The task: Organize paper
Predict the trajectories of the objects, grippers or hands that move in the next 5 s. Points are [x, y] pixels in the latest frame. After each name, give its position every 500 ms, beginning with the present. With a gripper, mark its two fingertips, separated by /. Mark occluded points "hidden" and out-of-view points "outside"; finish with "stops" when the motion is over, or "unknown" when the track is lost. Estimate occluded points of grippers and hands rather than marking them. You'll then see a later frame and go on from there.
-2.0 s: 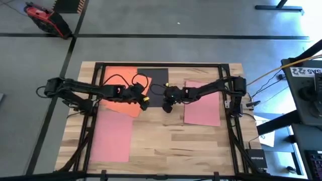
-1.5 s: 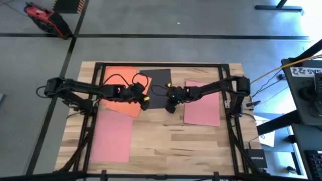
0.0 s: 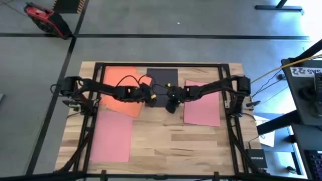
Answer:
orange paper sheet: [128, 93] [128, 93] [127, 93] [123, 90] [121, 89] [120, 89] [120, 88] [120, 88] [119, 86] stops
left gripper: [154, 102]/[153, 98] [153, 97]/[152, 93] [151, 98]/[150, 95] [148, 93]/[148, 90] [145, 102]/[145, 99] [143, 102]/[144, 99] [143, 102]/[144, 99] [143, 101]/[143, 97] [141, 98]/[142, 94] [139, 100]/[140, 97] [137, 105]/[137, 102]

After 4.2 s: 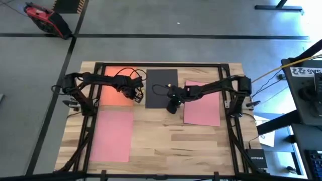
left gripper: [140, 97]/[141, 93] [138, 103]/[138, 100] [136, 106]/[137, 103] [135, 107]/[136, 105] [134, 109]/[134, 106] [134, 110]/[134, 107] [134, 111]/[135, 108] [134, 112]/[135, 109] [135, 112]/[136, 109] [136, 111]/[137, 108] [144, 106]/[144, 104]

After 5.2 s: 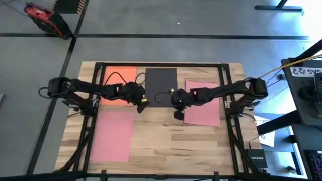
pink paper sheet: [202, 103] [202, 103] [202, 103] [202, 103] [202, 104] [200, 105] [200, 105] [200, 105] [200, 106] [191, 110] [173, 112]
left gripper: [148, 104]/[147, 102] [151, 103]/[151, 102] [151, 103]/[151, 102] [151, 103]/[151, 102] [151, 104]/[151, 103] [151, 104]/[150, 103] [155, 102]/[154, 101] [154, 105]/[154, 104] [153, 107]/[153, 106] [151, 103]/[151, 102] [143, 93]/[143, 92]
right gripper: [175, 106]/[175, 102] [185, 122]/[186, 117] [190, 123]/[191, 119] [192, 122]/[193, 119] [191, 123]/[192, 119] [189, 124]/[190, 121] [183, 125]/[184, 122] [184, 125]/[186, 123] [185, 126]/[186, 123] [178, 127]/[179, 124] [165, 125]/[166, 122]

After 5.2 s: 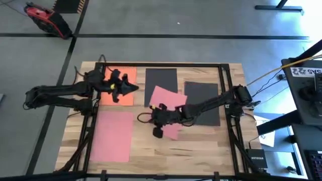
pink paper sheet: [165, 112] [144, 117] [130, 121] [124, 124] [128, 125] [143, 127] [146, 127] [146, 127] [146, 127] [145, 130] [141, 136]
left gripper: [139, 88]/[138, 87] [132, 86]/[132, 85] [124, 84]/[124, 83] [121, 84]/[120, 83] [122, 85]/[122, 84] [124, 89]/[124, 88] [126, 95]/[125, 94] [126, 98]/[125, 97] stops
right gripper: [159, 122]/[159, 119] [142, 125]/[142, 122] [131, 129]/[131, 126] [126, 132]/[126, 129] [130, 135]/[130, 131] [140, 140]/[140, 137] [153, 138]/[153, 135] [155, 145]/[155, 142] [155, 142]/[155, 139] [151, 140]/[151, 137] [143, 144]/[144, 141]

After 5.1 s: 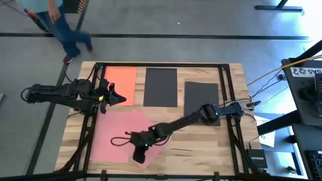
pink paper sheet: [140, 138] [140, 138] [137, 137] [132, 136] [132, 136] [130, 135] [123, 131] [122, 131] stops
right gripper: [142, 144]/[142, 141] [155, 139]/[155, 136] [156, 140]/[156, 137] [152, 143]/[153, 140] [156, 142]/[156, 139] [154, 140]/[154, 137] [149, 137]/[149, 134] [146, 140]/[146, 137] [141, 133]/[142, 130] [138, 117]/[139, 114] [140, 112]/[141, 109]

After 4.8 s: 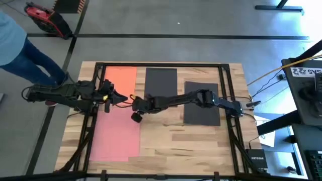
pink paper sheet: [121, 131] [118, 134] [114, 137] stops
right gripper: [140, 110]/[141, 107] [139, 114]/[140, 111] [139, 118]/[140, 115] [139, 122]/[140, 119] [139, 126]/[140, 123] [140, 132]/[141, 129] [143, 140]/[143, 137] [142, 142]/[142, 139] [140, 142]/[140, 139] [139, 137]/[139, 134] [148, 130]/[148, 127]

